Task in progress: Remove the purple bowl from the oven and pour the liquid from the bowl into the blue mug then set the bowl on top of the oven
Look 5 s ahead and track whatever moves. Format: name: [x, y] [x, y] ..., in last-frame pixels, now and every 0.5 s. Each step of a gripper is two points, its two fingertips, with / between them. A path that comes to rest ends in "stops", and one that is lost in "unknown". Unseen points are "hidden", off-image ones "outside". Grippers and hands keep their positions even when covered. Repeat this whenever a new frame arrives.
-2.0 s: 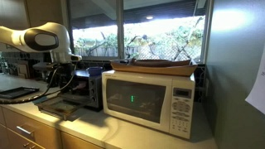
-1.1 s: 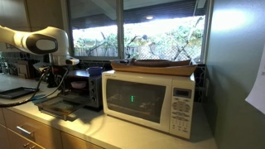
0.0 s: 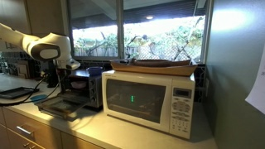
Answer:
gripper: [68, 93]/[66, 86] [71, 91]/[72, 82] [70, 92]/[73, 82] [69, 92]/[71, 81] [69, 92]/[71, 81] [70, 90]/[72, 79] [71, 90]/[73, 79] [72, 91]/[73, 80] [74, 91]/[76, 81] [76, 92]/[77, 83] [77, 92]/[78, 84]

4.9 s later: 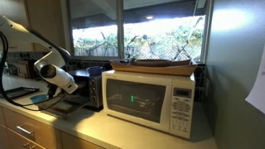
light purple bowl: [79, 85] [79, 85] [79, 85] [79, 85] [77, 84] [76, 84] [75, 85] [75, 86] [76, 85] [75, 86] [70, 86]
gripper: [77, 92]/[78, 84] [79, 91]/[80, 84] [80, 89]/[80, 85] [80, 89]/[80, 86] [80, 88]/[80, 86] [78, 88]/[78, 86] [76, 91]/[76, 89] [76, 92]/[76, 90] [76, 91]/[76, 89] [78, 91]/[78, 89] [73, 90]/[72, 88]

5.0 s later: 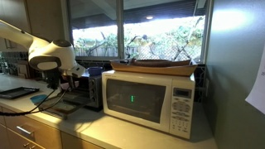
light purple bowl: [70, 86] [68, 82] [70, 77] [76, 68] [84, 61] [89, 60] [92, 60] [94, 60] [96, 60] [98, 61] [99, 62]
gripper: [73, 90]/[72, 88] [71, 86]/[71, 84] [73, 84]/[72, 82] [79, 73]/[78, 71] [87, 66]/[86, 65] [95, 65]/[95, 63] [96, 64]/[96, 63] [97, 64]/[97, 63] [100, 64]/[99, 63] [102, 65]/[102, 63] [104, 64]/[103, 63]

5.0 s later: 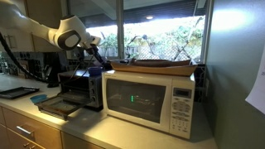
gripper: [104, 64]/[103, 63] [104, 63]/[103, 62] [104, 63]/[103, 62] [105, 62]/[104, 61] [105, 62]/[104, 61] [104, 62]/[103, 61] [103, 62]/[102, 61] [104, 60]/[102, 60] [104, 59]/[103, 58] [104, 57]/[103, 57] [104, 55]/[103, 55]

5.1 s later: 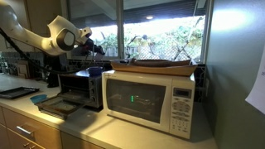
light purple bowl: [98, 58] [98, 58] [97, 59] [92, 59] [84, 59] [76, 58] [74, 61] [73, 64] [75, 67] [77, 69] [77, 71]
gripper: [104, 55]/[103, 54] [104, 54]/[102, 54] [104, 55]/[102, 55] [101, 58]/[99, 57] [90, 58]/[90, 57] [79, 62]/[78, 61] [75, 64]/[75, 63] [72, 67]/[73, 66] [75, 71]/[75, 70] [77, 72]/[77, 71] [76, 72]/[79, 68]

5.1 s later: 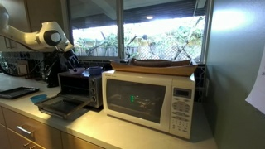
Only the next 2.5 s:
gripper: [77, 72]/[79, 67] [80, 64]/[82, 58] [87, 55]/[84, 50] [87, 50]/[79, 47] [82, 50]/[71, 48] [80, 51]/[67, 49]

